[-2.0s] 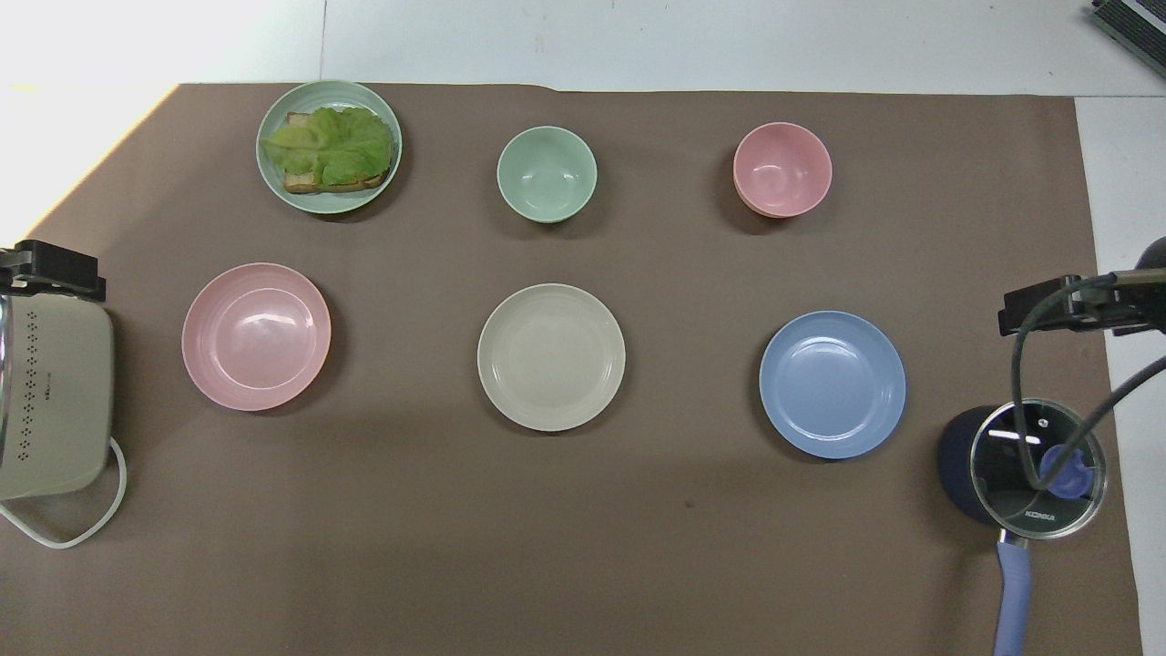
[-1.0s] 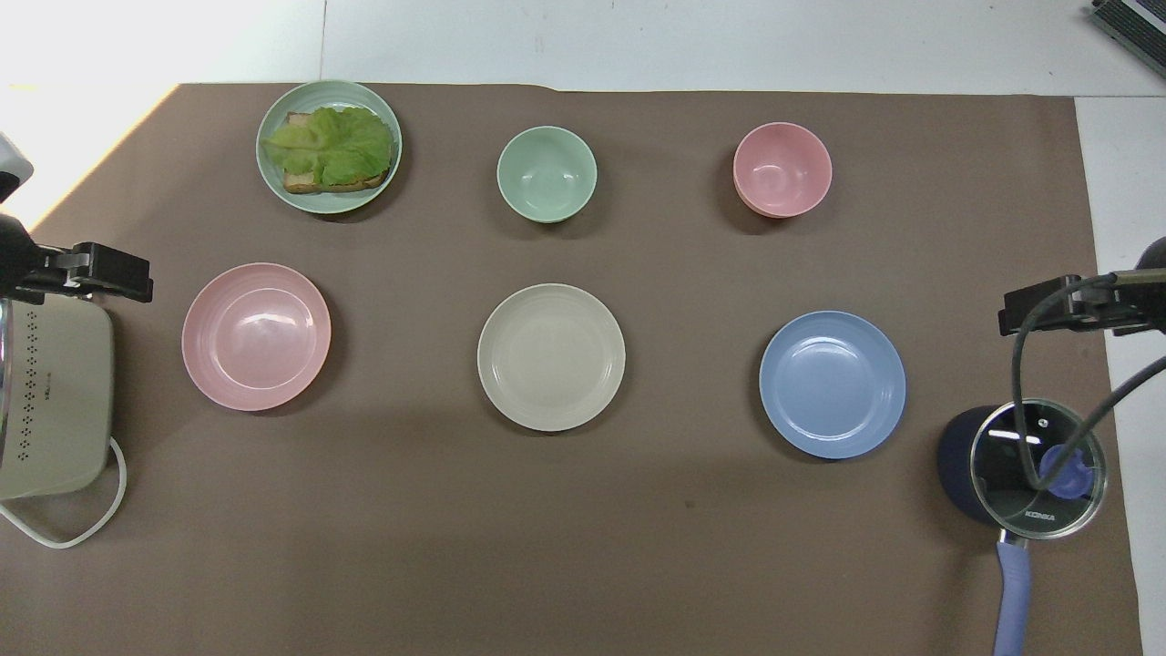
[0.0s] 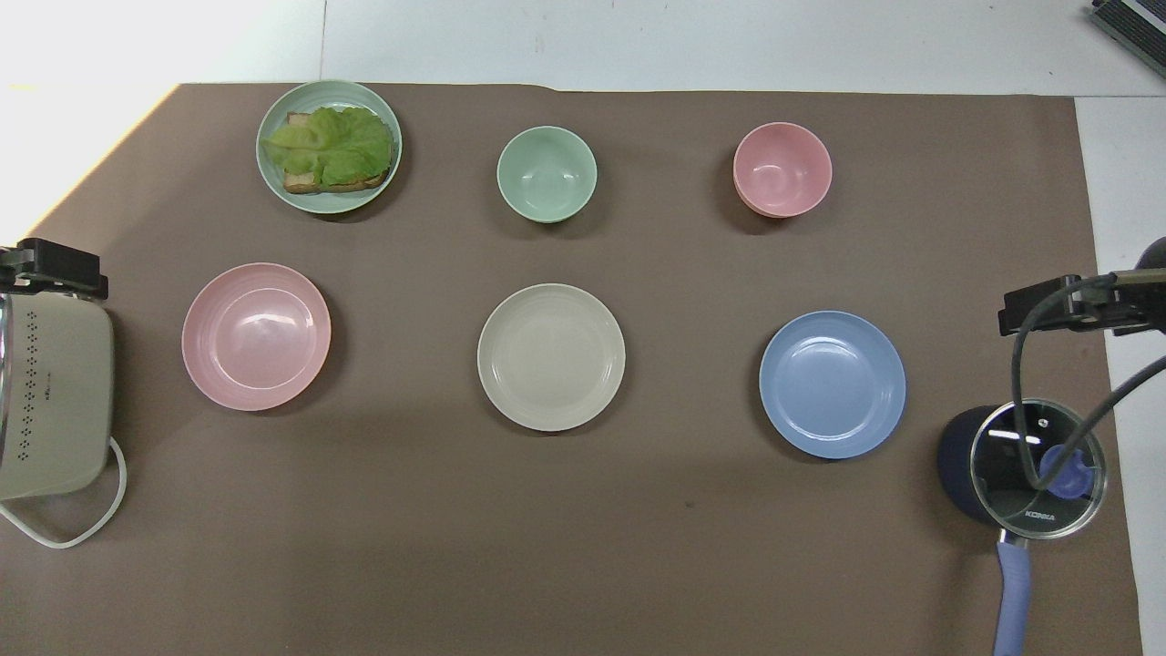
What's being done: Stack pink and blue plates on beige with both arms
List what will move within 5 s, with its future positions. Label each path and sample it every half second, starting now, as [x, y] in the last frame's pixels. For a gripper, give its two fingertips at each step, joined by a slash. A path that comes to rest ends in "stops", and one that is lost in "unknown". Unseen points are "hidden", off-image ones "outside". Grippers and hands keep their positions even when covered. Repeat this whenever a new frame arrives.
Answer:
pink plate: [257, 335] [257, 335] [257, 335] [257, 335] [257, 335] [264, 332] [297, 321] [449, 323] [519, 331] [540, 342] [550, 355]
robot's left gripper: [97, 286]/outside [176, 306]/[97, 316] [192, 317]/[122, 331] [218, 341]/[153, 365] [213, 354]/[175, 372] [190, 364]/[187, 365] [201, 350]/[197, 352] [372, 352]/[368, 354] [468, 353]/[464, 354] [458, 330]/[418, 349] [261, 264]/[185, 278]

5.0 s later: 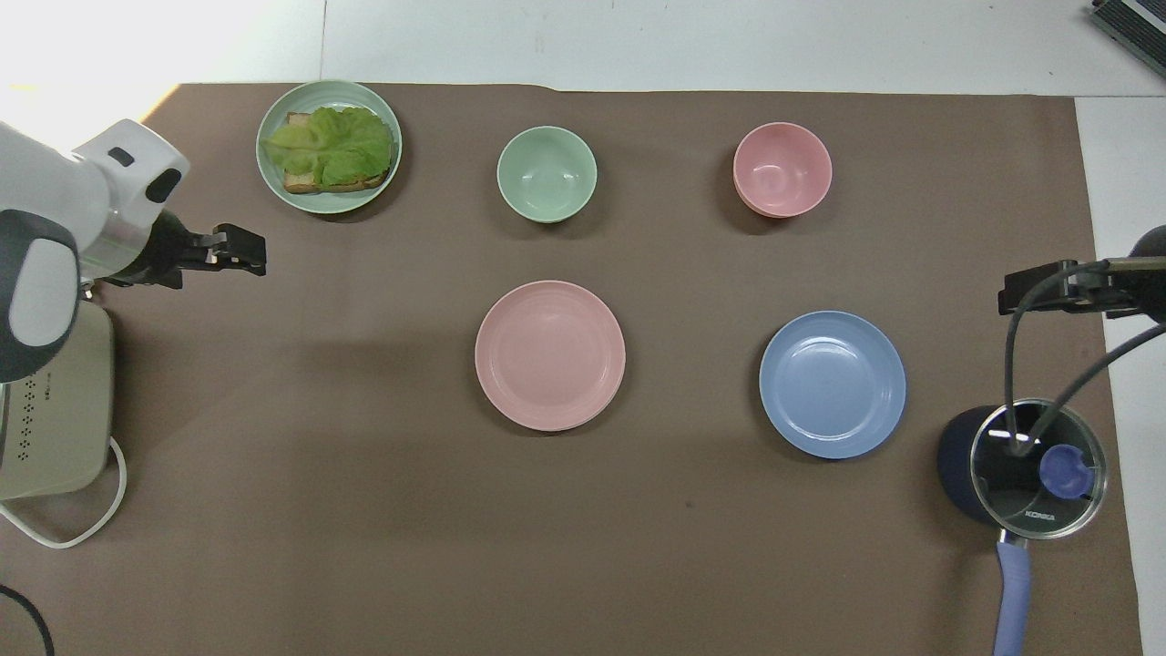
blue plate: [833, 384] [833, 384] [833, 384] [833, 384] [833, 384] [820, 372] [790, 360] [676, 328] [596, 335] [564, 346] [556, 352]
robot's left gripper: [275, 266]/[200, 282] [120, 245]/[25, 240] [128, 245]/[32, 239] [123, 245]/[26, 239] [122, 245]/[26, 240] [122, 245]/[26, 240] [126, 246]/[29, 240] [132, 246]/[35, 239] [121, 246]/[22, 240] stops
robot's right gripper: [1108, 305]/[1006, 302] [1005, 325]/[923, 324] [939, 345]/[869, 344] [933, 357]/[870, 357] [910, 380]/[880, 379] [887, 370]/[881, 369] [870, 340]/[867, 340] [765, 320]/[761, 320] [671, 340]/[667, 340] [635, 347]/[632, 346] [627, 352]/[623, 352]

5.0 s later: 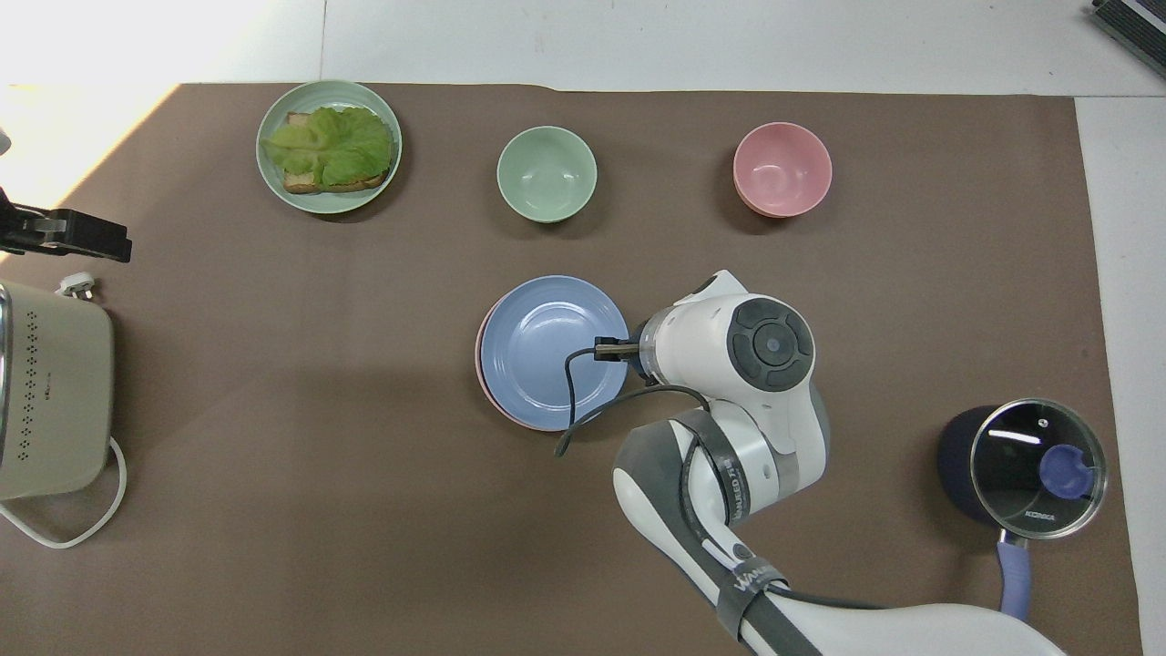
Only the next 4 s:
robot's right gripper: [628, 352]/[623, 351] [648, 353]/[600, 352] [698, 323]/[630, 319] [913, 281]/[831, 271] [1107, 262]/[1009, 256] outside/[1081, 294] outside/[1092, 305] outside/[1082, 306] [1142, 324]/[1038, 317]

